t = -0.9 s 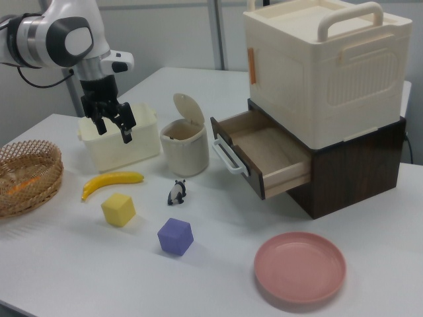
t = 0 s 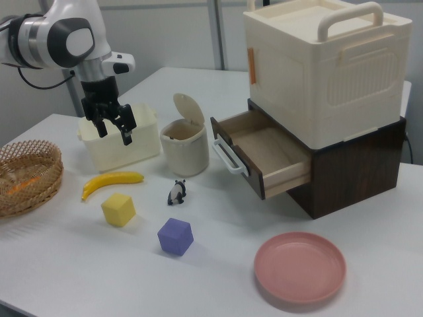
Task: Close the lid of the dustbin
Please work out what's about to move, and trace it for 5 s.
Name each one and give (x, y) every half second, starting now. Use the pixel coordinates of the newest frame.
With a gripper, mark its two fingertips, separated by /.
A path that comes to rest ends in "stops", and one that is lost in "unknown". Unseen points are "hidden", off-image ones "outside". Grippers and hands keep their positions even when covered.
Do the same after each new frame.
gripper: (128, 143)/(106, 136) (129, 141)/(114, 137) (156, 114)/(147, 112) (174, 76)/(168, 75) (181, 71)/(178, 70) (187, 77)/(185, 77) (188, 83)/(188, 83) (188, 95)/(188, 95) (187, 111)/(187, 111) (181, 130)/(180, 130) (179, 131)/(179, 131)

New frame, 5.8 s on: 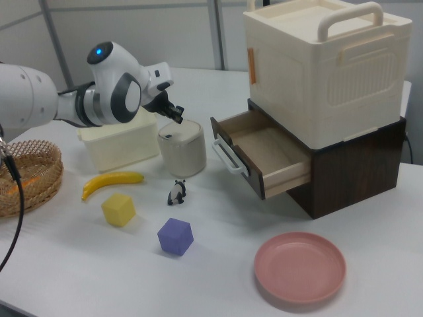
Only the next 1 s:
gripper: (181, 121)/(181, 121) (171, 129)/(167, 128) (146, 138)/(127, 133)

